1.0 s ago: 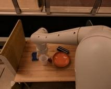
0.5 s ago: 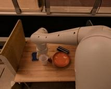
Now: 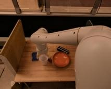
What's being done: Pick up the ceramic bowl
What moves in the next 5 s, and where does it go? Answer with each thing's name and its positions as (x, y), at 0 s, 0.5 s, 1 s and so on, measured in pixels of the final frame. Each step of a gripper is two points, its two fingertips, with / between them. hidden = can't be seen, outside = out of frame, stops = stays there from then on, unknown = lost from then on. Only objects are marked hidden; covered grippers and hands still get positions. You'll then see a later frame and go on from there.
robot's right gripper: (38, 58)/(49, 57) (38, 58)/(49, 57) (38, 58)/(49, 57) (45, 53)/(56, 53) (58, 50)/(68, 53) (60, 50)/(70, 54) (60, 53)/(69, 56) (54, 50)/(62, 53) (54, 50)/(62, 53) (52, 52)/(60, 54) (50, 55)/(57, 57)

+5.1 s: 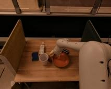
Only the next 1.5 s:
orange ceramic bowl: (61, 59) (60, 58) (60, 56) (60, 54)
robot's right gripper: (49, 55)/(57, 58) (52, 56)/(54, 57) (53, 53)/(54, 54) (52, 50)/(53, 50)

